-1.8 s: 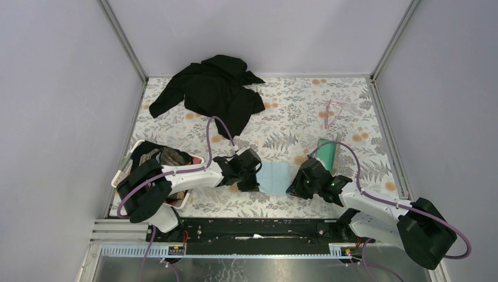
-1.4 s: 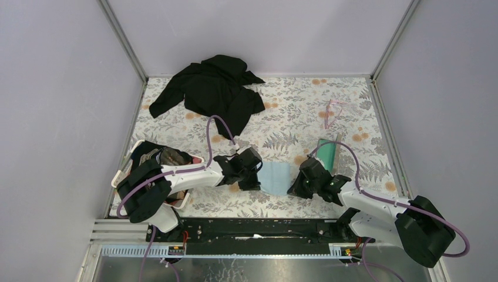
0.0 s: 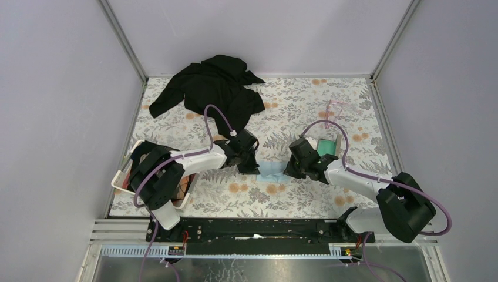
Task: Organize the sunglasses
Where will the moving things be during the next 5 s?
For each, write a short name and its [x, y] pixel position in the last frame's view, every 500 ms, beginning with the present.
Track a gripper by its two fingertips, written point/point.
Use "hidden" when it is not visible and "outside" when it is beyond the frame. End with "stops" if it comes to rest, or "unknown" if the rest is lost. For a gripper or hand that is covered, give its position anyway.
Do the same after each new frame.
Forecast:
green-lined glasses case: [328, 156] [328, 156] [328, 156] [328, 156] [328, 156] [328, 156] [328, 156] [328, 156] [326, 156] [325, 157] [306, 154]
robot's left gripper: [259, 173]/[259, 173] [261, 170]/[261, 170] [261, 168]/[261, 168] [260, 167]/[260, 167] [258, 168]/[258, 168] [257, 168]/[258, 168] [259, 162]/[264, 160] [263, 175]/[266, 174] [263, 166]/[267, 166] [244, 149]/[250, 147] [240, 156]/[246, 154]
robot's right gripper: [285, 172]/[285, 172] [287, 171]/[287, 171] [289, 170]/[289, 170] [289, 169]/[289, 169] [288, 167]/[288, 167] [285, 166]/[288, 167] [286, 161]/[287, 162] [287, 173]/[287, 173] [300, 151]/[305, 152] [312, 156]/[320, 157] [304, 153]/[304, 153]

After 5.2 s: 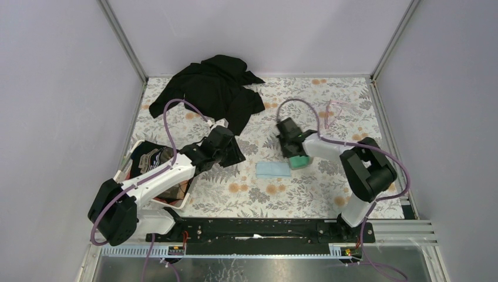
green-lined glasses case: [297, 153] [290, 152] [284, 152] [285, 150] [286, 147] stops
robot's left gripper: [239, 160]/[244, 158] [239, 162]/[245, 160] [243, 164]/[248, 162] [244, 165]/[249, 163] [243, 170]/[249, 168] [245, 175]/[251, 174] stops
robot's right gripper: [287, 154]/[287, 154] [279, 166]/[287, 162] [289, 170]/[297, 170] [292, 174]/[299, 177] [300, 155]/[308, 158] [284, 172]/[294, 172] [271, 173]/[283, 170] [280, 172]/[292, 169] [275, 169]/[287, 166] [276, 171]/[287, 168] [284, 163]/[295, 160]

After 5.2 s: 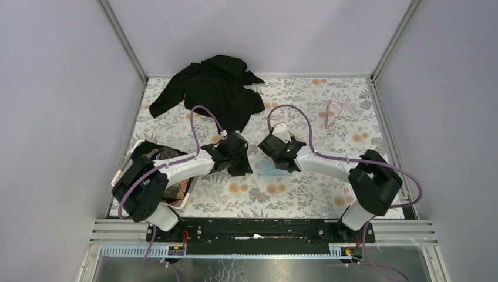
light blue cleaning cloth: [274, 169] [274, 169] [274, 169] [274, 169] [274, 169] [274, 169] [274, 168] [277, 163] [280, 152] [282, 150] [284, 150]
robot's left gripper: [246, 173]/[252, 172] [250, 175]/[256, 174] [256, 174]/[261, 172] [261, 172]/[265, 171] [259, 170]/[263, 169] [258, 171]/[263, 170] [264, 172]/[264, 172] [270, 163]/[270, 163] [273, 143]/[273, 143] stops
robot's right gripper: [283, 160]/[294, 157] [289, 174]/[298, 173] [289, 170]/[296, 171] [287, 169]/[291, 170] [289, 170]/[289, 170] [288, 170]/[288, 170] [288, 170]/[288, 170] [285, 166]/[285, 166] [288, 155]/[288, 155] [289, 152]/[289, 152] [293, 153]/[293, 153]

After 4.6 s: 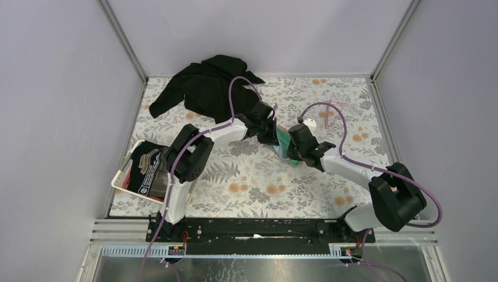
robot's left gripper: [277, 143]/[277, 143] [278, 141]/[278, 141] [280, 139]/[280, 139] [278, 139]/[278, 139] [279, 137]/[279, 137] [277, 137]/[277, 137] [276, 142]/[276, 142] [275, 143]/[275, 143] [274, 144]/[274, 144] [271, 141]/[276, 141] [266, 131]/[271, 132]
robot's right gripper: [290, 152]/[290, 152] [294, 154]/[294, 154] [294, 151]/[294, 151] [295, 149]/[295, 149] [295, 147]/[295, 147] [296, 148]/[296, 148] [296, 154]/[296, 154] [295, 155]/[295, 155] [294, 159]/[294, 159] [293, 157]/[299, 158] [304, 143]/[313, 145]

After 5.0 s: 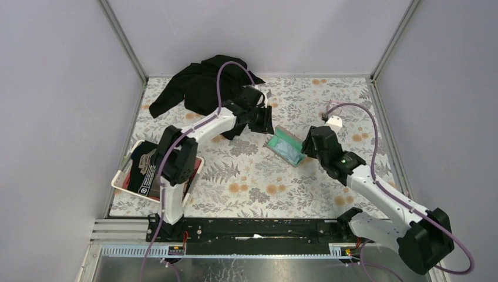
light blue cleaning cloth: [287, 150] [287, 150] [287, 150] [287, 150] [287, 150] [287, 150] [287, 150] [287, 150] [286, 149] [281, 141] [275, 133]
green-lined glasses case: [286, 146] [286, 146] [286, 146] [286, 146] [286, 146] [286, 146] [286, 146] [286, 146] [286, 145] [281, 137] [275, 129]
pink sunglasses: [337, 113] [337, 113] [337, 113] [337, 113] [335, 117] [333, 133] [332, 158] stops
robot's left gripper: [266, 131]/[272, 132] [250, 152]/[255, 151] [254, 164]/[259, 164] [252, 162]/[257, 162] [251, 163]/[257, 163] [253, 168]/[258, 168] [258, 171]/[263, 172] [252, 153]/[258, 153] [236, 143]/[242, 142] [232, 147]/[239, 146] [231, 158]/[237, 157]
robot's right gripper: [304, 143]/[313, 145] [325, 139]/[342, 149] [322, 111]/[340, 120] [321, 114]/[338, 121] [325, 117]/[333, 120] [324, 135]/[329, 138] [321, 158]/[329, 162] [319, 151]/[334, 159] [306, 164]/[310, 166] [299, 162]/[300, 163] [290, 141]/[292, 142]

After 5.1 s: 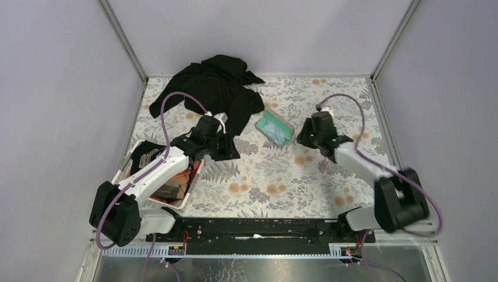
pink sunglasses: [332, 158] [332, 158] [332, 158] [331, 159] [319, 166] [318, 166] [316, 166] [310, 169] stops
robot's left gripper: [233, 157]/[240, 157] [267, 163]/[274, 164] [291, 161]/[297, 162] [296, 162]/[305, 163] [293, 160]/[302, 162] [284, 156]/[293, 157] [285, 165]/[293, 166] [287, 168]/[296, 169] [289, 167]/[298, 168] [292, 167]/[300, 168] [300, 172]/[308, 173]
robot's right gripper: [298, 137]/[304, 139] [344, 139]/[353, 145] [354, 135]/[364, 144] [345, 141]/[353, 149] [332, 157]/[339, 165] [335, 153]/[345, 163] [329, 161]/[339, 169] [325, 164]/[332, 169] [322, 165]/[331, 171] [324, 166]/[329, 169] [317, 166]/[320, 168]

